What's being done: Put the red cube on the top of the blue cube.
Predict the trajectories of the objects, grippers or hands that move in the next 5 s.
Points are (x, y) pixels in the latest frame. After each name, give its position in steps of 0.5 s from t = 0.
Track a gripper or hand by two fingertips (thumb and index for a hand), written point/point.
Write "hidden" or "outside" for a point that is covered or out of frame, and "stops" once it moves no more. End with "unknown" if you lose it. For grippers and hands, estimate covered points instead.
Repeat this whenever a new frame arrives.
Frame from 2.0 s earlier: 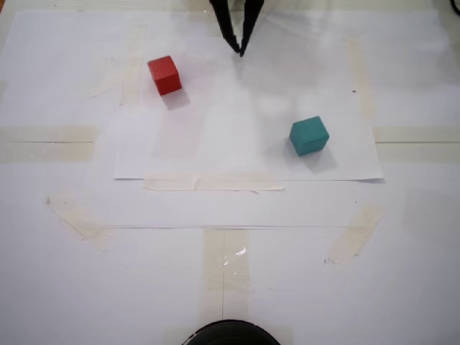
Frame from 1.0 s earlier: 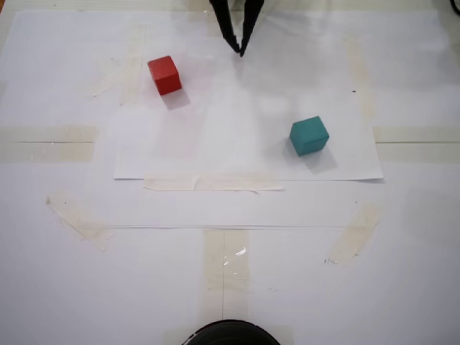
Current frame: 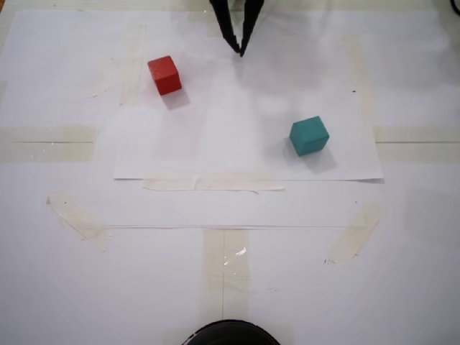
black robot gripper: (238, 52)/(241, 56) (235, 52)/(239, 56) (229, 50)/(233, 55) (199, 15)/(205, 21) (178, 13)/(192, 15) (161, 32)/(189, 28) (145, 51)/(186, 41) (139, 65)/(186, 54) (140, 77)/(187, 66) (145, 82)/(185, 72) (151, 81)/(182, 73)

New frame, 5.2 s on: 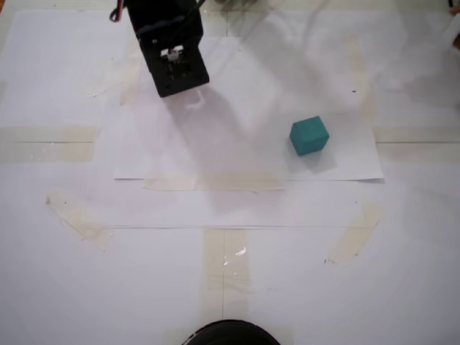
red cube: hidden hidden hidden (219, 63) (259, 70) (307, 86) (320, 105) (318, 115) (319, 120) (316, 126) (314, 125)
black robot gripper: (154, 80)/(180, 73) (168, 74)/(196, 69) (181, 68)/(211, 64) (202, 68)/(235, 63) (239, 78)/(275, 66) (285, 95)/(321, 76) (297, 113)/(332, 96) (296, 122)/(332, 106) (298, 127)/(333, 110) (294, 133)/(330, 116) (291, 132)/(328, 115)

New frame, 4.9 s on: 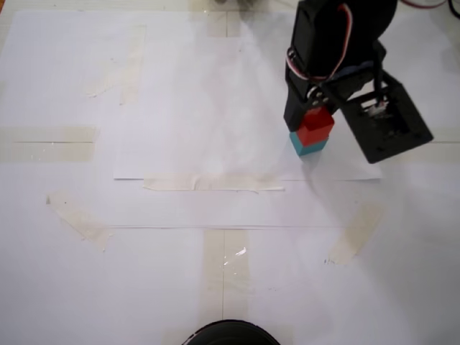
teal blue cube: (309, 136) (309, 136) (309, 136) (309, 136) (309, 136) (260, 120) (177, 94) (166, 79) stops
black robot gripper: (293, 132)/(328, 115) (286, 132)/(328, 115) (266, 126)/(331, 113) outside outside outside outside outside outside (328, 62)/(332, 65) (315, 85)/(335, 79)
human hand: outside outside outside outside (326, 125)/(287, 137) (288, 109)/(245, 120) (227, 82)/(174, 92) outside outside outside outside

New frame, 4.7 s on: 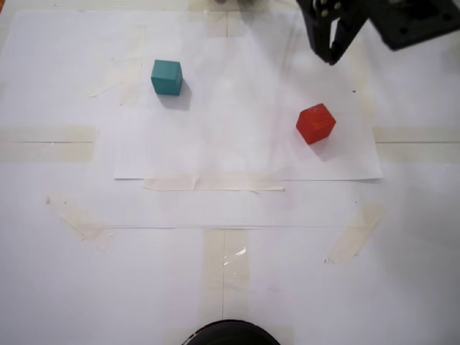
red cube: (316, 124) (316, 124) (316, 124) (316, 124) (316, 124) (319, 123) (307, 114) (281, 100) (256, 85) hidden (165, 51)
black robot gripper: (328, 62)/(332, 65) (306, 100)/(336, 88) (300, 115)/(338, 99) (294, 130)/(339, 111) (291, 138)/(337, 117) (299, 137)/(335, 119) (290, 128)/(320, 112) (264, 114)/(295, 100) (239, 99)/(270, 88) (187, 83)/(220, 76) (155, 67)/(187, 65)

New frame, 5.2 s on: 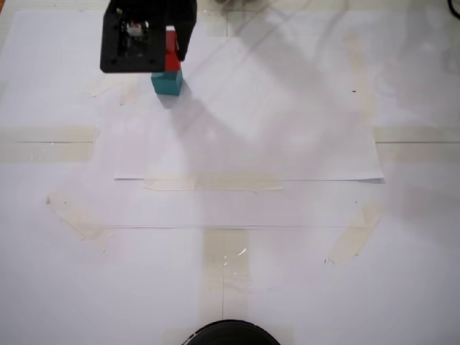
black robot gripper: (149, 62)/(181, 60) (148, 67)/(180, 66) (143, 68)/(180, 66) (136, 64)/(182, 63) (129, 62)/(183, 60) outside outside outside outside (243, 55)/(247, 59) (243, 55)/(247, 59)

